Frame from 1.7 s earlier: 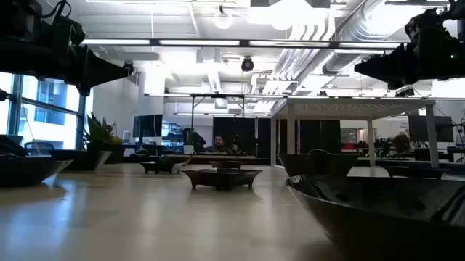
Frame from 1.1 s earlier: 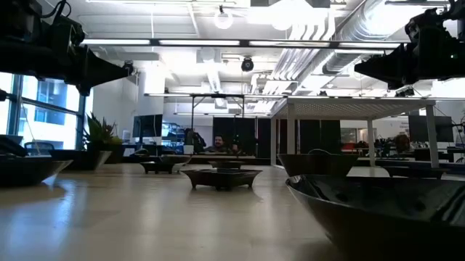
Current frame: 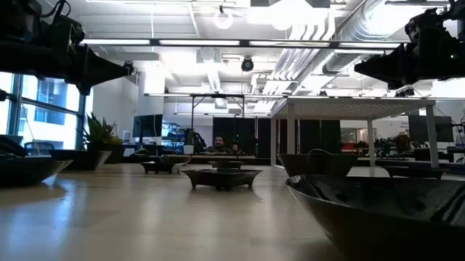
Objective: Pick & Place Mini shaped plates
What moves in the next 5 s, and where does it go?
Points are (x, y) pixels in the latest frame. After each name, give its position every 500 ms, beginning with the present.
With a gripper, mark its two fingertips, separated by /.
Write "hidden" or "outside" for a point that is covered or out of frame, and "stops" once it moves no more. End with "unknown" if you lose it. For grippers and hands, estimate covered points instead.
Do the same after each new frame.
shallow black footed dish: (414, 173) (414, 173) (414, 173) (414, 173) (414, 173) (414, 173) (413, 173) (412, 173) (411, 173) (384, 147) (348, 97)
robot's left gripper: (127, 76)/(127, 76) (127, 75)/(127, 75) (129, 55)/(129, 55) (136, 70)/(136, 70) (141, 72)/(141, 72) (140, 78)/(140, 78) (138, 86)/(138, 86) (135, 92)/(135, 92) stops
robot's right gripper: (355, 69)/(355, 70) (355, 69)/(355, 70) (355, 69)/(355, 69) (359, 41)/(358, 41) (367, 14)/(367, 15) (346, 57)/(346, 57) (392, 109)/(397, 113) (414, 157)/(428, 160) (416, 177)/(422, 179) (403, 166)/(405, 167) (345, 110)/(346, 111)

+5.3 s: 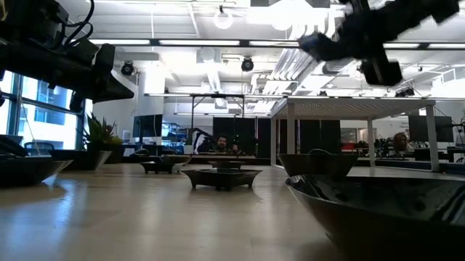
shallow black footed dish: (320, 46) (319, 52) (308, 78) (303, 99) hidden hidden hidden hidden hidden hidden hidden
robot's left gripper: (133, 94)/(134, 94) (134, 94)/(134, 94) (134, 94)/(134, 94) (134, 95)/(134, 95) (134, 95)/(134, 95) (132, 101)/(132, 101) (139, 87)/(139, 87) (141, 97)/(141, 97) (141, 108)/(141, 108) stops
robot's right gripper: (323, 57)/(323, 59) (316, 53)/(316, 54) (301, 81)/(302, 81) (299, 103)/(299, 104) (303, 106)/(304, 106) (301, 104)/(305, 106) (308, 60)/(309, 60) (287, 28)/(287, 28) (297, 23)/(297, 23) (348, 95)/(354, 101) (349, 141)/(355, 148)

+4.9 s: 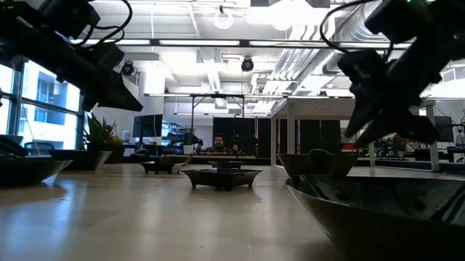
deep black angular dish: (318, 165) (318, 165) (321, 165) (305, 122) (305, 50) (320, 68) (333, 95) (338, 99) (341, 101) stops
robot's left gripper: (141, 108)/(141, 108) (141, 108)/(141, 108) (141, 108)/(141, 108) (141, 108)/(141, 108) (141, 109)/(141, 109) (141, 109)/(141, 109) (141, 109)/(141, 109) (141, 109)/(141, 109) (141, 109)/(141, 109) (142, 107)/(142, 107) (144, 96)/(144, 96)
robot's right gripper: (347, 138)/(355, 146) (334, 144)/(341, 150) (341, 169)/(349, 173) (324, 135)/(325, 135) (311, 39)/(311, 39) (342, 80)/(342, 80) (345, 96)/(345, 96) (347, 97)/(348, 97) (349, 98)/(351, 98) (339, 66)/(339, 67) (313, 47)/(313, 47)

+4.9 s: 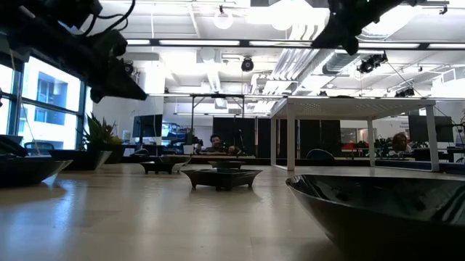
glossy black curved dish: (403, 217) (403, 217) (403, 217) (403, 217) (403, 217) (403, 217) (399, 172) (393, 95) (384, 87) (370, 153) (361, 169)
robot's left gripper: (145, 97)/(145, 97) (128, 106)/(128, 106) (126, 111)/(126, 111) (126, 111)/(126, 111) (125, 112)/(125, 112) (125, 113)/(125, 113) (124, 113)/(124, 113) (126, 112)/(126, 112) (134, 105)/(134, 105) stops
robot's right gripper: (311, 46)/(311, 47) (317, 41)/(317, 41) (356, 28)/(355, 32) outside/(418, 40) (432, 129)/(437, 159) (426, 142)/(429, 166) (436, 194)/(439, 215) (417, 94)/(417, 98) (384, 100)/(384, 100) (352, 145)/(352, 145) (345, 114)/(341, 114)

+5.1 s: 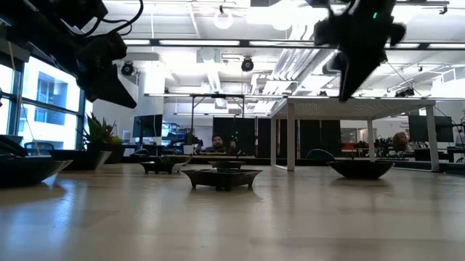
glossy black curved dish: (361, 169) (361, 169) (361, 169) (361, 169) (347, 131) (332, 94) (326, 149) (346, 166) stops
robot's right gripper: (347, 97)/(345, 100) (372, 129)/(383, 136) (368, 147)/(374, 150) (375, 167)/(380, 172) (374, 168)/(374, 169) (346, 96)/(347, 97) (336, 57)/(337, 58) (350, 41)/(351, 42) (358, 69)/(358, 70) (351, 134)/(352, 134) (347, 148)/(348, 148)

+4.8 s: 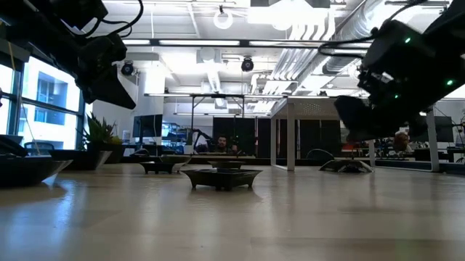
glossy black curved dish: (346, 166) (342, 167) (339, 167) (348, 171) (350, 172) (347, 171) (340, 172) (332, 171) (326, 171) (325, 171) (320, 171)
robot's right gripper: (347, 141)/(348, 141) (348, 160)/(349, 160) (342, 161)/(343, 161) (366, 138)/(367, 141) (385, 148)/(383, 154) (375, 174)/(360, 173) (370, 174)/(360, 176) (367, 173)/(365, 175) (354, 168)/(354, 168) (335, 130)/(335, 139) (322, 165)/(329, 168)

